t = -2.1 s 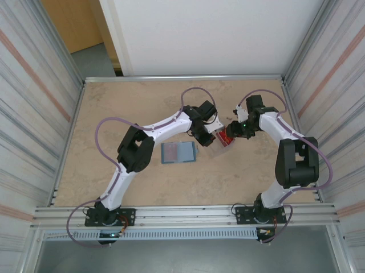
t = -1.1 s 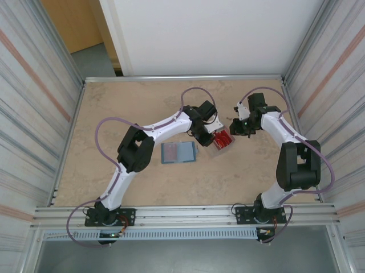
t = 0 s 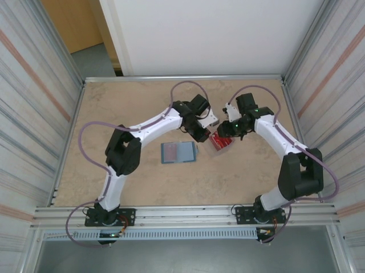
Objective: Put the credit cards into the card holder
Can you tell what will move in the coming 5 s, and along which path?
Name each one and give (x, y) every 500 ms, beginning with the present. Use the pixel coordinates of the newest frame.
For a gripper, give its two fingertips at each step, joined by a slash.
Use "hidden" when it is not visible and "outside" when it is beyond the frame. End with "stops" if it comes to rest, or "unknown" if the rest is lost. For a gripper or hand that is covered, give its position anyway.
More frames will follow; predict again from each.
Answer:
robot's left gripper: (205, 139)/(205, 139) (182, 126)/(183, 127) (160, 122)/(166, 126) stops

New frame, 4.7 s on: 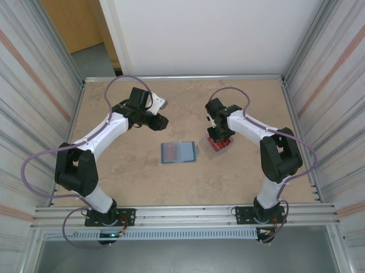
red VIP credit card: (217, 142) (217, 142) (217, 142) (217, 142) (217, 142) (217, 142) (217, 142) (216, 143) (216, 142) (217, 141) (220, 133)
robot's right gripper: (216, 139)/(220, 137) (215, 140)/(218, 139) (216, 140)/(221, 138) (216, 140)/(221, 139) (215, 141)/(219, 139) (216, 140)/(221, 138) (215, 140)/(220, 138) (215, 140)/(219, 138) (213, 140)/(217, 138) (214, 140)/(214, 140) (221, 131)/(221, 131)

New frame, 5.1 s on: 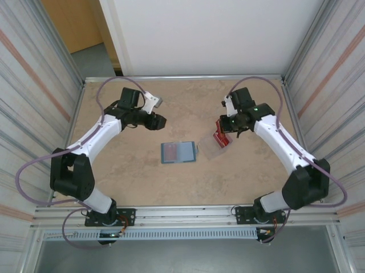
red VIP credit card: (221, 129) (188, 126) (174, 123) (179, 129) (185, 134) (187, 140) (188, 147) (185, 147) (184, 151) (180, 151) (179, 152)
robot's left gripper: (160, 119)/(166, 123) (162, 117)/(165, 121) (168, 121)/(167, 122) (167, 121)/(167, 121) (154, 118)/(156, 119) (155, 146)/(155, 146) (164, 154)/(165, 154) (169, 151)/(169, 151) (166, 153)/(166, 152) (163, 152)/(163, 152) (162, 151)/(162, 151)
robot's right gripper: (222, 127)/(222, 127) (192, 125)/(192, 125) (178, 122)/(178, 122) (177, 127)/(178, 126) (188, 131)/(188, 131) (192, 141)/(193, 141) (192, 151)/(192, 151) (187, 147)/(187, 147) (186, 151)/(186, 151) (183, 152)/(183, 152) (181, 153)/(181, 153)

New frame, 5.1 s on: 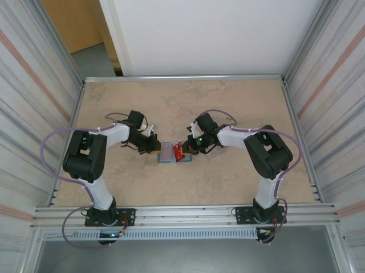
red VIP credit card: (179, 152) (179, 152) (178, 151) (177, 151) (177, 151) (177, 149) (175, 149) (173, 151) (174, 153) stops
robot's right gripper: (181, 153)/(181, 153) (181, 152)/(181, 152) (180, 152)/(180, 152) (181, 152)/(181, 152) (181, 153)/(181, 153) (180, 150)/(180, 150) (178, 150)/(178, 150) (176, 151)/(176, 151) (177, 154)/(179, 154) (174, 155)/(177, 155) (173, 156)/(177, 156)

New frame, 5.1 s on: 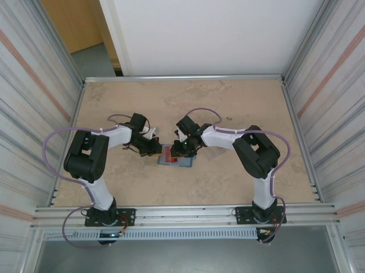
robot's right gripper: (173, 156)/(177, 156) (172, 159)/(177, 159) (178, 157)/(180, 157) (178, 159)/(178, 159) (175, 159)/(175, 159) (175, 159)/(175, 159) (182, 160)/(185, 160) (181, 162)/(186, 162) (178, 161)/(182, 161) (174, 159)/(179, 159) (181, 158)/(186, 158)

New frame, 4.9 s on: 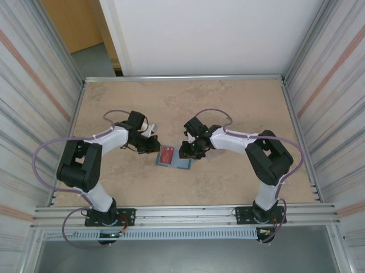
robot's left gripper: (160, 151)/(161, 151) (158, 156)/(158, 156) (160, 156)/(160, 156) (161, 156)/(161, 156) (161, 156)/(161, 156) (161, 156)/(161, 156) (161, 156)/(161, 156) (161, 156)/(161, 156) (161, 151)/(161, 151) (165, 162)/(165, 163) (172, 163)/(170, 167)
robot's right gripper: (181, 157)/(186, 157) (182, 158)/(187, 159) (176, 156)/(180, 157) (170, 153)/(174, 154) (184, 146)/(189, 148) (183, 155)/(188, 156) (174, 153)/(179, 154) (165, 152)/(170, 153) stops

